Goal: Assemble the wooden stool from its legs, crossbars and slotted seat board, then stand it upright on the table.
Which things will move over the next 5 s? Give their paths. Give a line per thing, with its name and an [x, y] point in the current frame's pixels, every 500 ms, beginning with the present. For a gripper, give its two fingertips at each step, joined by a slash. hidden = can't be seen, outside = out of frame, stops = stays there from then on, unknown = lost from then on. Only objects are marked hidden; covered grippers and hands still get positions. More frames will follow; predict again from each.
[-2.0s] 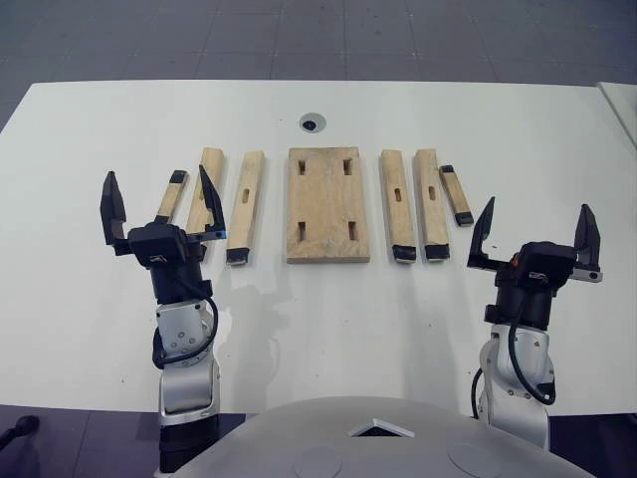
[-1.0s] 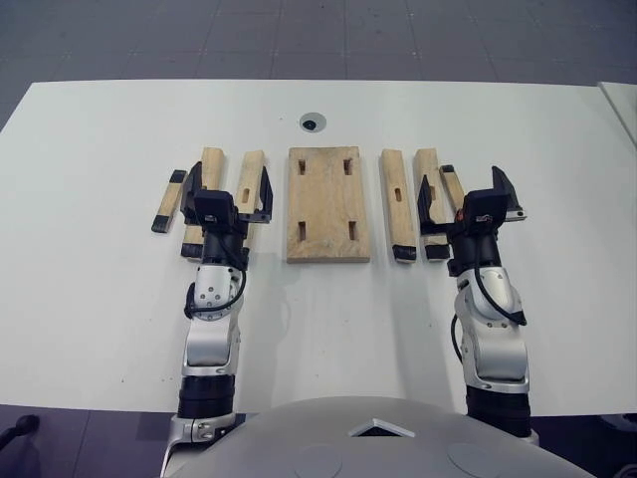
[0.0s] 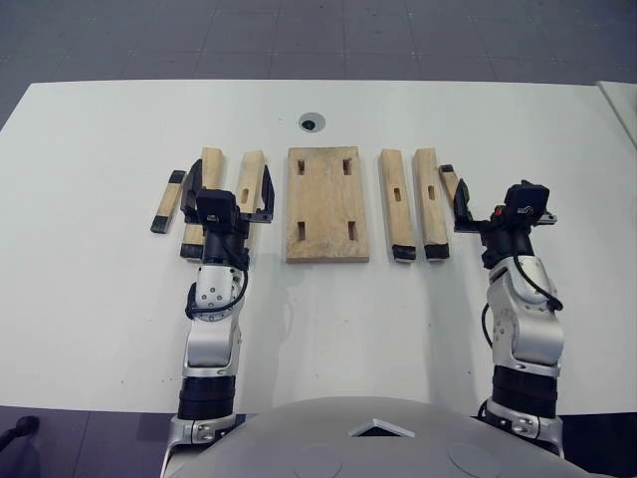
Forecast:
short wooden crossbar with black ends: [456, 195] [456, 195] [454, 192] [457, 191] [413, 117] [338, 125] [325, 139] [318, 144] [261, 128] [216, 135] [177, 149]
left gripper: [200, 158]/[266, 163] [200, 162]/[266, 168] [199, 162]/[265, 169] [199, 160]/[264, 167] [245, 143]/[282, 135] [319, 131]/[321, 114] [312, 122]/[320, 107] [305, 114]/[311, 103] [243, 96]/[250, 90] [198, 107]/[207, 103] [162, 126]/[171, 122]
right gripper: [461, 178]/[524, 180] [460, 205]/[510, 197] [450, 210]/[470, 205] [456, 209]/[471, 208] [416, 148]/[432, 146] [360, 169]/[379, 160] [348, 179]/[370, 170] [343, 186]/[366, 178] [356, 206]/[361, 197] [354, 231]/[357, 217] [347, 258]/[353, 236]

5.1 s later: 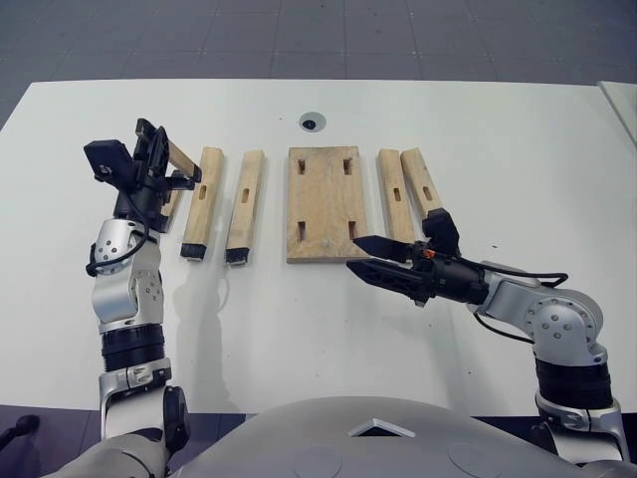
short wooden crossbar with black ends: [169, 151] [174, 163] [176, 169] [174, 168] [173, 168] [172, 168] [172, 168] [172, 168] [171, 166] [175, 163] [187, 147]
wooden stool leg with black tip: [202, 204] [201, 205] [196, 204] [194, 203] [194, 203] [194, 203] [194, 203] [194, 202] [195, 201] [196, 199] [213, 185]
left gripper: [154, 129]/[164, 126] [159, 142]/[170, 140] [162, 147]/[174, 147] [127, 112]/[162, 112] [69, 56]/[142, 56] [10, 0]/[121, 0] [112, 159]/[181, 159] [163, 225]/[204, 226] [176, 222]/[200, 222] [179, 223]/[205, 225] [191, 212]/[216, 216]

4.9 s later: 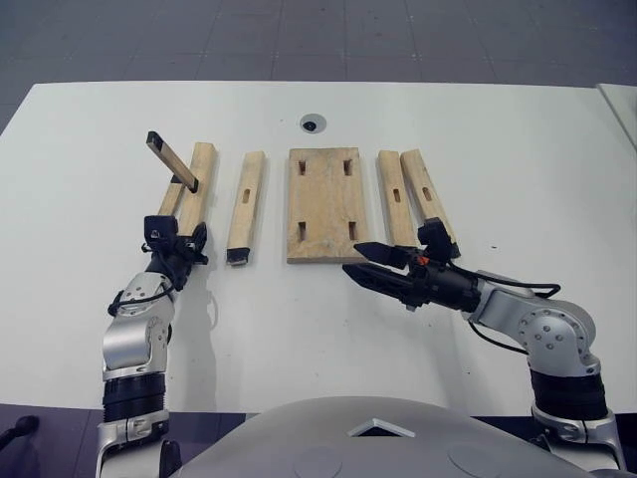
short wooden crossbar with black ends: [173, 162] [242, 86] [305, 33] [310, 45] [318, 49] [364, 37] [411, 24] [383, 62] [358, 96] [340, 121] [345, 146]
wooden stool leg with black tip: [195, 198] [286, 131] [371, 85] [381, 100] [391, 106] [428, 92] [466, 79] [451, 102] [434, 124] [409, 134] [408, 159]
slotted wooden seat board: [326, 205] [326, 205] [326, 205] [326, 205] [326, 205] [326, 205] [326, 205] [322, 207] [316, 216] [301, 253] [304, 257]
left gripper: [179, 221]/[204, 223] [237, 177]/[262, 186] [287, 149]/[312, 166] [290, 161]/[314, 181] [287, 169]/[311, 191] [268, 173]/[296, 201] [249, 177]/[282, 210] [258, 183]/[289, 225] [263, 192]/[289, 241] [254, 212]/[263, 267] [256, 210]/[265, 264]
right gripper: [342, 267]/[353, 246] [340, 189]/[351, 184] [334, 124]/[346, 134] [324, 137]/[338, 142] [323, 148]/[339, 147] [358, 132]/[374, 129] [392, 116]/[410, 111] [379, 146]/[402, 135] [367, 172]/[393, 155] [358, 178]/[380, 159] [362, 201]/[382, 182]

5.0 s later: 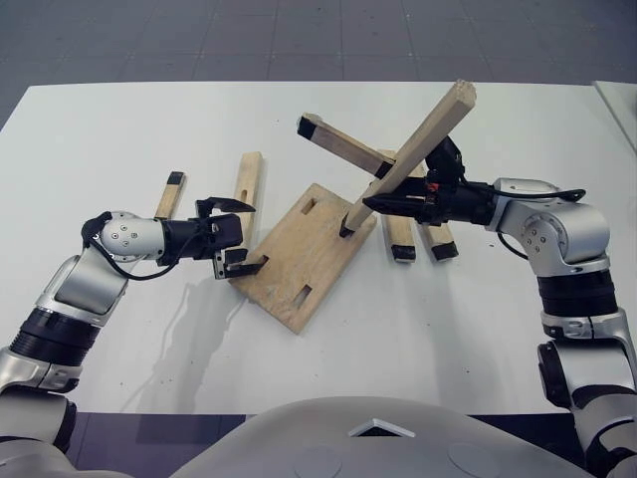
short wooden crossbar with black ends: [345, 146] [351, 149] [339, 152] [338, 150] [349, 142] [352, 131] [350, 127] [353, 127] [350, 133] stops
wooden stool leg with black tip: [408, 159] [404, 164] [388, 160] [386, 157] [396, 152] [399, 140] [399, 137] [402, 137] [398, 142] stops
slotted wooden seat board: [304, 257] [304, 258] [308, 256] [313, 245] [319, 232] [322, 225] [320, 223] [321, 223] [318, 226] stops
left gripper: [256, 210]/[265, 264] [253, 212]/[265, 264] [254, 215]/[270, 265] [254, 207]/[276, 254] [258, 199]/[282, 245] [258, 190]/[282, 237] [257, 185]/[283, 232] stops
right gripper: [362, 201]/[382, 182] [366, 201]/[385, 184] [355, 198]/[375, 181] [353, 194]/[373, 179] [362, 189]/[380, 175] [376, 209]/[390, 193] [445, 145]/[490, 122] outside [388, 14]/[445, 0] outside [403, 0]/[458, 0]

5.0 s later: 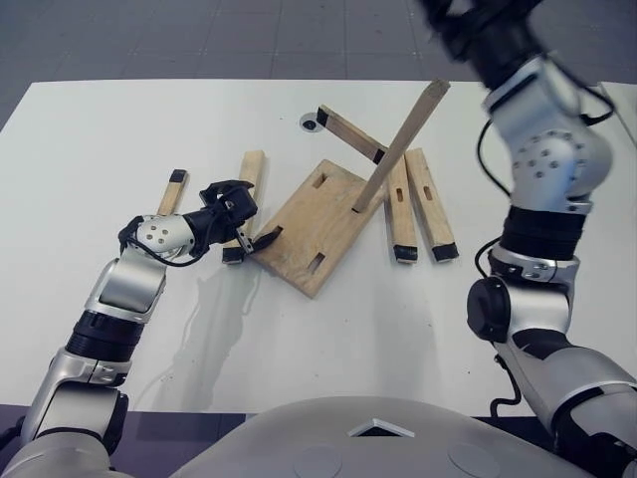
wooden stool leg with black tip: [400, 146] [390, 138] [390, 138] [391, 132] [394, 120] [396, 109] stops
wooden stool leg with black tip: [400, 206] [400, 206] [400, 206] [403, 205] [408, 204] [413, 202] stops
wooden stool leg with black tip: [431, 205] [431, 205] [431, 205] [457, 164] [500, 95] [544, 26] [482, 10] [323, 66] [279, 103] [257, 95] [235, 88]
slotted wooden seat board: [318, 228] [311, 225] [311, 225] [322, 224] [342, 222] [362, 219] stops
left gripper: [255, 185]/[280, 232] [231, 171]/[276, 201] [215, 183]/[261, 213] [231, 194]/[273, 227] [269, 204]/[303, 243] [306, 215]/[332, 259] [270, 162]/[302, 191] [317, 106]/[329, 112] [329, 103]/[338, 108] [300, 96]/[311, 105] [270, 89]/[283, 103]
right gripper: [403, 0]/[458, 0] [480, 101]/[533, 111] [433, 189]/[484, 186] [439, 186]/[486, 183] [480, 123]/[522, 128] [521, 59]/[557, 74] [468, 39]/[504, 45] [372, 152]/[397, 133] [349, 191]/[368, 168] [353, 211]/[372, 185] [357, 231]/[376, 202]

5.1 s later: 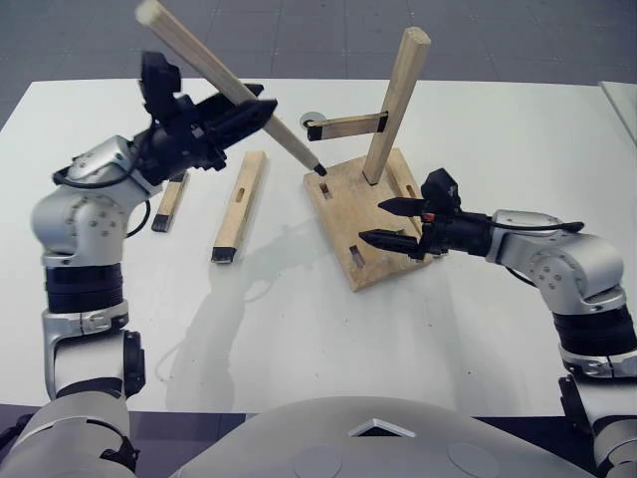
short wooden crossbar with black ends: [347, 126] [345, 122] [354, 123] [356, 126] [348, 134] [344, 139] [346, 140] [348, 139] [350, 137] [356, 139] [362, 135]
wooden stool leg with black tip: [396, 107] [393, 102] [403, 105] [404, 108] [397, 116] [391, 121] [392, 122] [394, 120] [396, 118] [402, 116] [411, 109]
wooden stool leg with black tip: [231, 87] [267, 130] [279, 126] [297, 135] [291, 139] [285, 147] [295, 140] [302, 137] [306, 137] [316, 138] [321, 132]
slotted wooden seat board: [366, 219] [366, 214] [369, 216] [369, 219] [365, 227] [362, 230] [365, 229] [368, 227] [370, 225] [377, 221] [382, 218]
left gripper: [264, 88]/[278, 103] [287, 128]/[299, 144] [298, 124]/[309, 140] [313, 135]/[324, 159] [308, 140]/[318, 162] [304, 148]/[312, 167] [312, 141]/[320, 158] [319, 138]/[327, 155] [323, 141]/[330, 158] [330, 144]/[339, 158] [336, 140]/[345, 154]
right gripper: [358, 235]/[377, 205] [361, 248]/[386, 208] [358, 255]/[382, 213] [358, 258]/[381, 215] [357, 269]/[378, 226] [359, 273]/[379, 230] [365, 272]/[383, 228] [356, 181]/[384, 141] [338, 31]/[383, 0] [324, 129]/[338, 59] [335, 116]/[349, 72]

